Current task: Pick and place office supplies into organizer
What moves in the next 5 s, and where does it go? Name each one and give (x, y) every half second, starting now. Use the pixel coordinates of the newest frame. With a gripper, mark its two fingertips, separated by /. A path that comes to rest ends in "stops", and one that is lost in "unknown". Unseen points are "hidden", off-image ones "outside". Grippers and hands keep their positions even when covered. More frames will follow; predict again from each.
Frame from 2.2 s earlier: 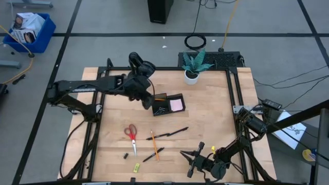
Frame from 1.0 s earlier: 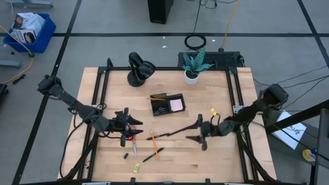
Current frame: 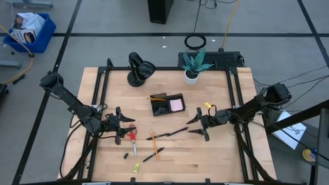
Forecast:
dark slim pen: (178, 132) (178, 132) (178, 132) (178, 132) (178, 132) (178, 132) (178, 132) (178, 132) (179, 133) (180, 136) (178, 139)
robot's right gripper: (187, 131)/(186, 124) (185, 128)/(184, 121) (184, 129)/(182, 123) (184, 132)/(182, 125) (184, 132)/(182, 125) (184, 132)/(182, 126) (182, 132)/(180, 126) (183, 131)/(182, 128) (184, 131)/(183, 130) (184, 136)/(183, 134) (182, 137)/(181, 136)

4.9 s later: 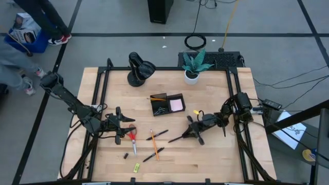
dark slim pen: (179, 138) (175, 142) (167, 149) (161, 152) (158, 150) (156, 148) (154, 143) (154, 142) (154, 142) (153, 144) (152, 146)
robot's left gripper: (136, 121)/(136, 128) (137, 125)/(136, 130) (140, 137)/(141, 138) (144, 145)/(146, 146) (147, 147)/(149, 148) (148, 147)/(149, 148) (147, 148)/(149, 149) (147, 147)/(149, 149) (148, 148)/(148, 148) (147, 149)/(147, 150) (145, 151)/(145, 152)
robot's right gripper: (183, 137)/(182, 136) (179, 141)/(178, 140) (172, 150)/(171, 148) (165, 150)/(164, 148) (163, 149)/(162, 147) (161, 146)/(160, 144) (157, 143)/(157, 141) (156, 142)/(155, 140) (156, 142)/(155, 140) (157, 145)/(156, 142) (165, 146)/(162, 141)

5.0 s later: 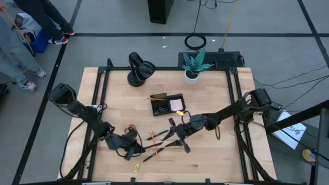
dark slim pen: (152, 146) (153, 143) (153, 141) (153, 140) (154, 139) (153, 139) (153, 138) (153, 138) (153, 134) (157, 119) (162, 103)
robot's left gripper: (145, 151)/(145, 152) (146, 149)/(146, 150) (147, 147)/(146, 148) (148, 145)/(148, 146) (149, 144)/(149, 145) (149, 143)/(149, 144) (149, 143)/(149, 144) (149, 142)/(148, 145) (148, 141)/(147, 149) (139, 136)/(138, 146) (139, 133)/(139, 143)
robot's right gripper: (165, 146)/(162, 141) (166, 141)/(165, 136) (166, 137)/(165, 132) (164, 139)/(162, 134) (161, 141)/(158, 131) (158, 139)/(156, 132) (158, 136)/(157, 134) (158, 136)/(157, 135) (158, 134)/(158, 133) (162, 117)/(162, 116) (166, 98)/(166, 97)

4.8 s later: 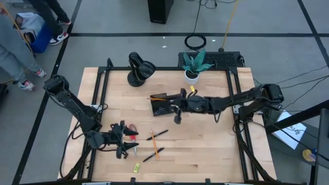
dark slim pen: (161, 104) (163, 101) (163, 100) (162, 99) (158, 100) (157, 99) stops
robot's left gripper: (139, 134)/(139, 144) (139, 133)/(139, 143) (139, 133)/(139, 143) (139, 133)/(139, 143) (139, 133)/(139, 143) (139, 132)/(140, 142) (140, 135)/(140, 145) (143, 131)/(145, 138) (143, 131)/(145, 137) (143, 136)/(143, 143) (143, 135)/(143, 142)
robot's right gripper: (165, 104)/(165, 103) (167, 93)/(167, 92) (170, 91)/(170, 90) (165, 98)/(166, 97) (162, 99)/(163, 96) (160, 111)/(160, 105) (165, 138)/(164, 133) (171, 142)/(170, 138) (175, 135)/(174, 132) (172, 137)/(172, 134) (170, 140)/(170, 136)

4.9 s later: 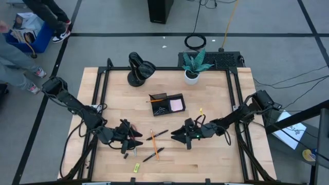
robot's left gripper: (143, 136)/(143, 143) (141, 136)/(140, 146) (142, 139)/(141, 146) (144, 127)/(146, 130) (154, 130)/(159, 133) (155, 142)/(163, 142) (148, 146)/(157, 145) (148, 144)/(156, 144) (150, 146)/(158, 146) (150, 146)/(156, 146) (155, 145)/(156, 145)
robot's right gripper: (171, 137)/(171, 133) (166, 138)/(168, 134) (175, 134)/(177, 131) (175, 130)/(177, 125) (186, 132)/(186, 127) (198, 135)/(197, 130) (202, 141)/(200, 136) stops

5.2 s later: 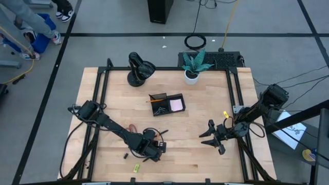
orange pencil: (156, 144) (161, 144) (167, 143) (175, 141) (175, 141) (175, 141) (175, 141) (175, 141) (173, 134) (171, 117) (169, 100)
robot's left gripper: (156, 144)/(157, 145) (160, 144)/(160, 144) (170, 143)/(170, 143) (176, 144)/(177, 144) (177, 144)/(177, 144) (177, 144)/(177, 144) (177, 143)/(177, 144) (176, 142)/(177, 143) (163, 140)/(168, 143) (152, 140)/(155, 147) (146, 139)/(146, 147)
robot's right gripper: (201, 142)/(199, 137) (199, 139)/(198, 135) (196, 136)/(194, 132) (188, 136)/(187, 131) (182, 133)/(181, 128) (176, 136)/(175, 132) (175, 135)/(174, 133) (175, 134)/(175, 134) (174, 134)/(174, 133) (168, 119)/(168, 118) (162, 99)/(162, 99)

